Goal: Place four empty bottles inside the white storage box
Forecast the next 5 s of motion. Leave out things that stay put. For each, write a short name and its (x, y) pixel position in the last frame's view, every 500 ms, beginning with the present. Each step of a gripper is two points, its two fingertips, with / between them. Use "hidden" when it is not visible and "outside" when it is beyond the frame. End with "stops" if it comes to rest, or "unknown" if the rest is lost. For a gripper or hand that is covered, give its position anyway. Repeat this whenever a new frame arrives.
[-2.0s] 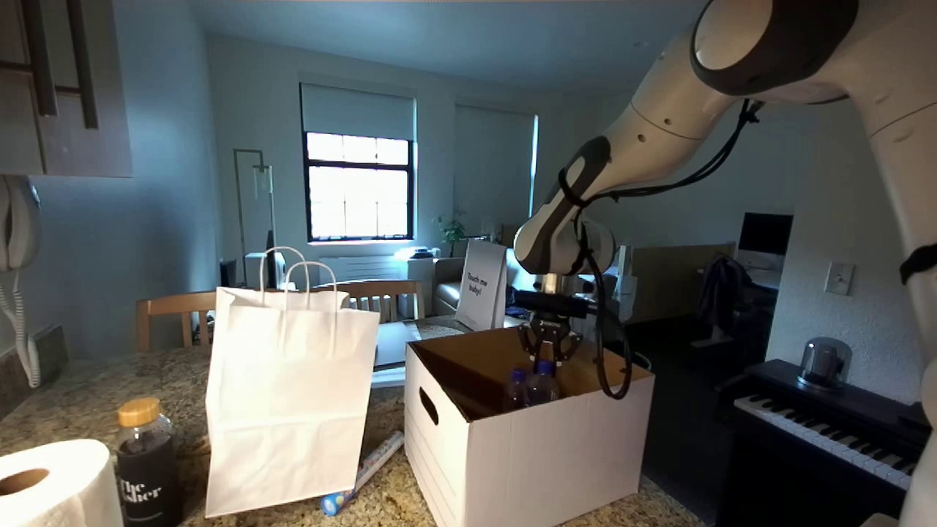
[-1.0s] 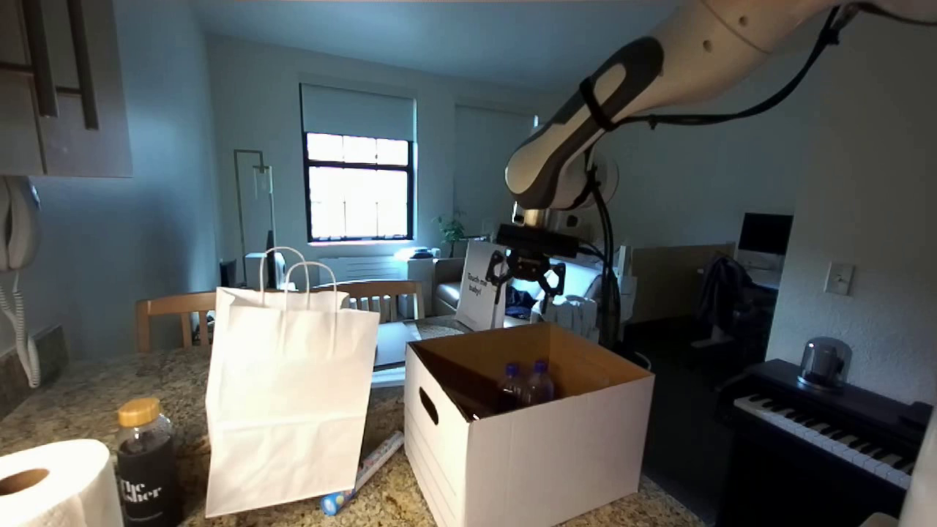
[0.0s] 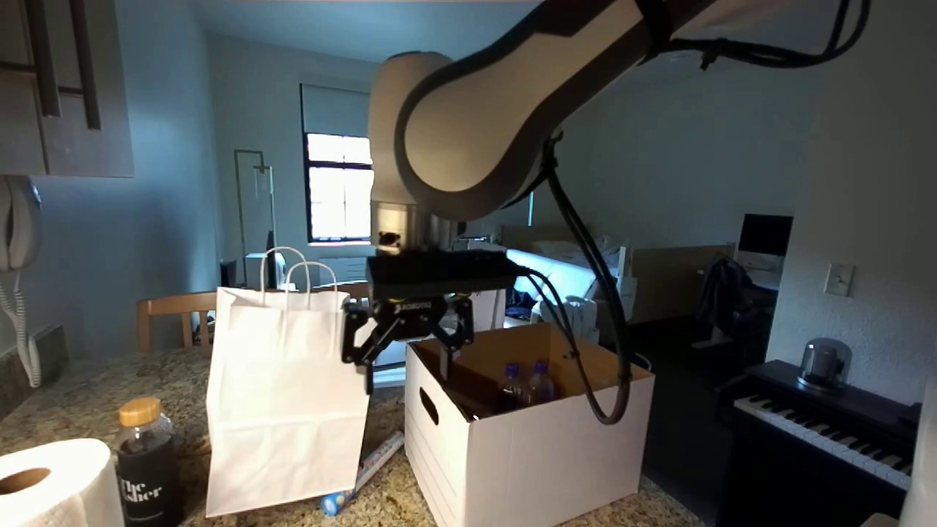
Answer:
gripper: (444, 374)/(374, 386) (369, 494)/outside outside outside outside outside outside outside outside outside outside

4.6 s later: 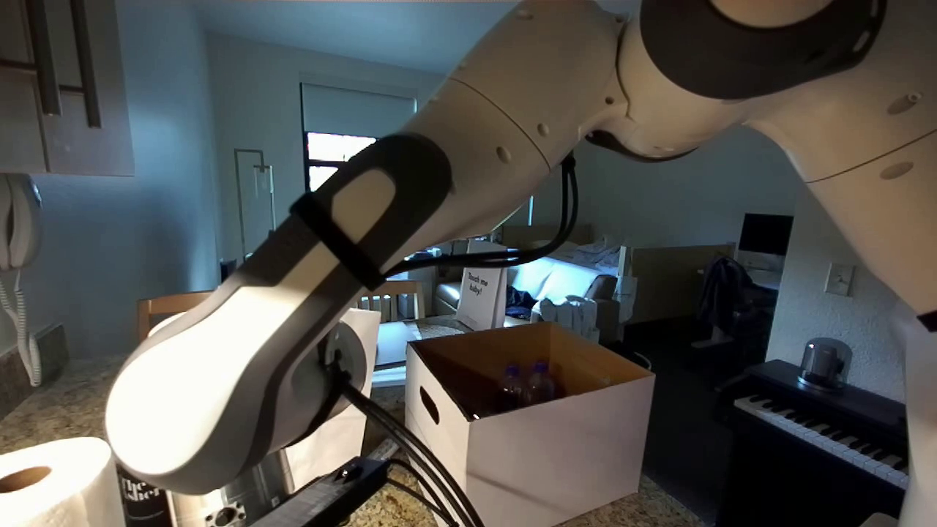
clear bottle with blue cap and red flower label: hidden hidden hidden hidden (362, 480) (395, 377) (446, 291) (477, 293) (493, 327) (502, 353) (505, 358)
gripper: outside outside outside outside (368, 487)/(341, 511) (409, 317)/(385, 327) (473, 240)/(451, 242) (499, 260)/(479, 258) (516, 302)/(496, 299) (522, 326)/(503, 324) (524, 330)/(506, 328)

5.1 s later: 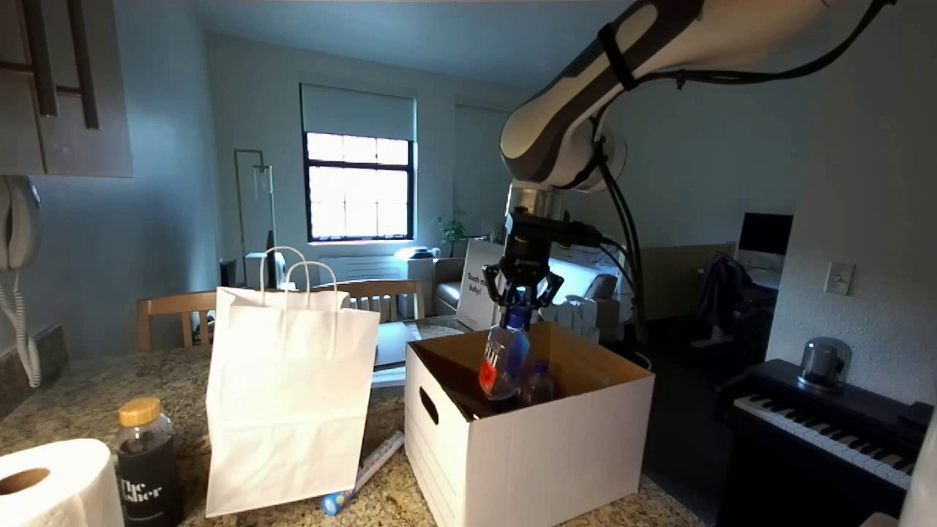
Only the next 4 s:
clear bottle with blue cap and red flower label: (505, 359) (505, 360) (515, 375) (525, 386) (524, 395) (525, 391) (532, 391) (552, 401) (552, 401)
gripper: (524, 330)/(506, 328) (525, 331)/(506, 330) (533, 347)/(515, 345) (539, 355)/(522, 353) (536, 369)/(521, 368) (535, 366)/(516, 365) (540, 366)/(503, 363) (538, 329)/(498, 323) (540, 284)/(496, 277)

